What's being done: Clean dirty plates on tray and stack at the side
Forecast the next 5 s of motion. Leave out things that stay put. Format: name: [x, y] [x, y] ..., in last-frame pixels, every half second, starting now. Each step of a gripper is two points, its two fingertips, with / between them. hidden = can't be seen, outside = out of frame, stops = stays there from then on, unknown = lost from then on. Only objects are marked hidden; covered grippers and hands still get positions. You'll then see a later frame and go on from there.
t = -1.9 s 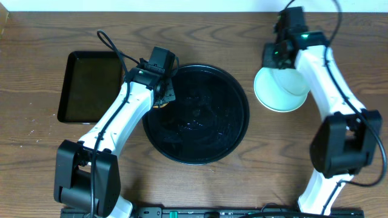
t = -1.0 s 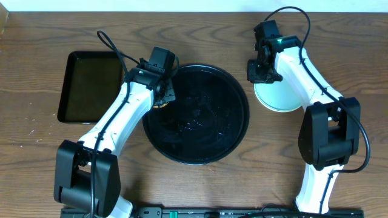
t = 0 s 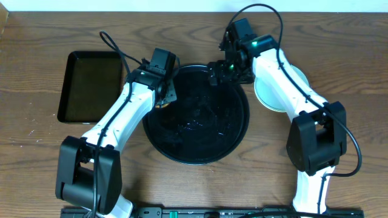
green and yellow sponge: [161, 97] hidden hidden hidden [87, 88] stops
robot's left gripper: [159, 96]/[160, 96] [137, 79]/[138, 79] [112, 68]/[113, 68] [78, 82]/[80, 81] [75, 86]/[85, 79] [61, 85]/[79, 67] [71, 87]/[88, 69] stops
robot's right gripper: [208, 80]/[234, 80] [212, 77]/[238, 78] [209, 81]/[236, 80] [208, 81]/[235, 81] [207, 84]/[234, 83] [217, 78]/[248, 74] [243, 118]/[278, 105] [247, 124]/[282, 111] [245, 117]/[279, 101] [251, 113]/[283, 99] [261, 126]/[291, 114]

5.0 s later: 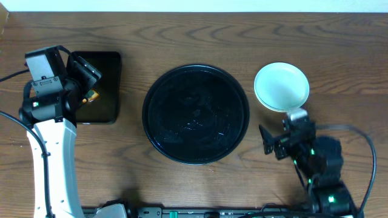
robot's left gripper: [71, 87]/[89, 69] [71, 87]/[89, 69] [71, 87]/[89, 69] [71, 87]/[89, 69] [71, 87]/[89, 69] [71, 87]/[89, 69] [78, 106]/[98, 90] [99, 121]/[120, 110] [107, 128]/[127, 120] [111, 135]/[131, 128] [108, 134]/[130, 128]
robot's right gripper: [261, 126]/[291, 114] [266, 132]/[296, 121] [278, 128]/[311, 121] [284, 125]/[318, 122] stops

